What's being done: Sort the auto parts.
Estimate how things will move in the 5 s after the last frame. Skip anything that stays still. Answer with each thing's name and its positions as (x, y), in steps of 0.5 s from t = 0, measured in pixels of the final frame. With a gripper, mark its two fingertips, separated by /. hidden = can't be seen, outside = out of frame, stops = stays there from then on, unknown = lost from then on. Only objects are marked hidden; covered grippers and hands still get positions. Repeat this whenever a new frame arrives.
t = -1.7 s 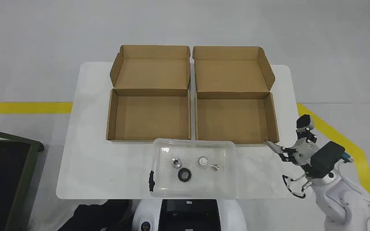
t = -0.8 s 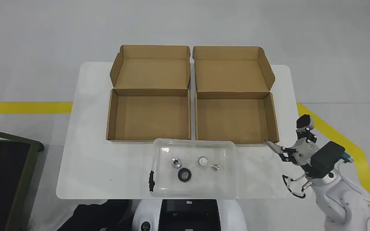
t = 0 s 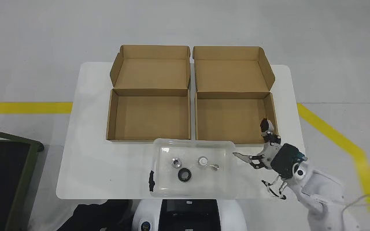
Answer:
white plastic bottle: (202, 162) (202, 162) (202, 162) (202, 162) (202, 162) (203, 163) (203, 162) (203, 157) (215, 139) (226, 120) (221, 116)
robot's right gripper: (233, 155)/(259, 120) (213, 167)/(235, 127) (200, 182)/(213, 140) (197, 189)/(204, 148) (197, 181)/(203, 147) (197, 166)/(199, 156) (197, 171)/(198, 159) (192, 162)/(194, 149) (200, 138)/(205, 121) (216, 126)/(223, 106) (223, 122)/(230, 101)

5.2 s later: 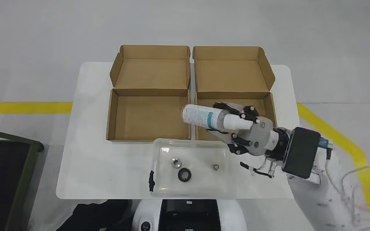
white plastic bottle: (215, 118) (204, 121) (212, 120) stops
robot's right gripper: (209, 127)/(215, 109) (198, 126)/(203, 114) (206, 122)/(211, 113) (206, 119)/(210, 112) (205, 123)/(213, 111) (205, 130)/(224, 98) (207, 147)/(224, 105) (211, 179)/(215, 136) (214, 191)/(213, 150) (216, 183)/(214, 153) (215, 177)/(213, 156)

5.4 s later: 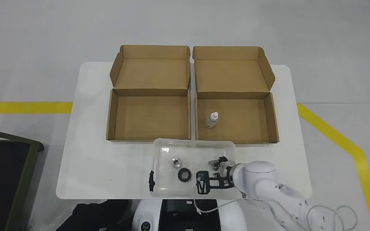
small vial with silver cap: (215, 167) (212, 169) (197, 169) (190, 152) (201, 134) (212, 120) (207, 124) (206, 132) (219, 133) hidden (230, 125)
robot's right gripper: (215, 174)/(213, 159) (211, 171)/(210, 165) (195, 173)/(195, 166) (186, 153)/(188, 145) (192, 138)/(196, 128) (206, 120)/(212, 110) (202, 125)/(207, 115) (195, 139)/(198, 131) (221, 134)/(223, 128) (230, 125)/(232, 120) (226, 127)/(227, 122)

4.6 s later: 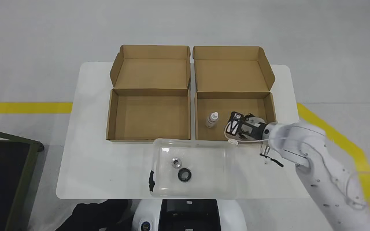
robot's right gripper: (230, 124)/(233, 119) (226, 126)/(227, 121) (225, 128)/(228, 121) (222, 131)/(227, 115) (219, 138)/(227, 113) (208, 173)/(212, 141) (197, 189)/(198, 155) (190, 191)/(190, 157) (183, 190)/(182, 161) (181, 183)/(181, 166) (181, 177)/(182, 158)

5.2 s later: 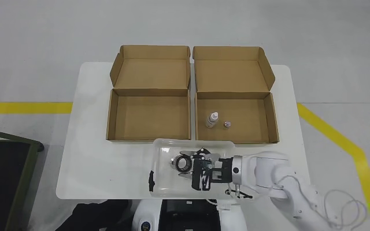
black cylindrical bushing: (183, 163) (181, 154) (190, 133) (207, 113) (198, 118) (178, 134) (170, 132) (166, 125) (167, 123) hidden hidden
robot's right gripper: (179, 174)/(181, 153) (175, 166)/(180, 141) (182, 145)/(191, 117) (199, 126)/(213, 94) (192, 126)/(205, 96) (169, 148)/(175, 124) (162, 146)/(167, 126) (159, 133)/(164, 115) (162, 130)/(168, 114) (164, 130)/(170, 115) (165, 130)/(171, 116)

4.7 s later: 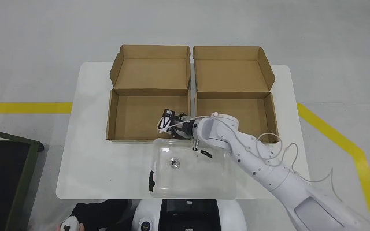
silver metal coupling: (175, 163) (175, 163) (175, 163) (175, 163) hidden hidden (175, 163) (175, 163) (172, 162) (167, 161) (168, 150)
robot's right gripper: (164, 131)/(169, 116) (165, 134)/(173, 112) (160, 138)/(171, 102) (158, 161)/(167, 117) (163, 182)/(167, 141) (167, 182)/(170, 148) (170, 178)/(173, 151) (171, 171)/(173, 155) (169, 167)/(170, 156) (162, 167)/(164, 154) (162, 158)/(166, 140)

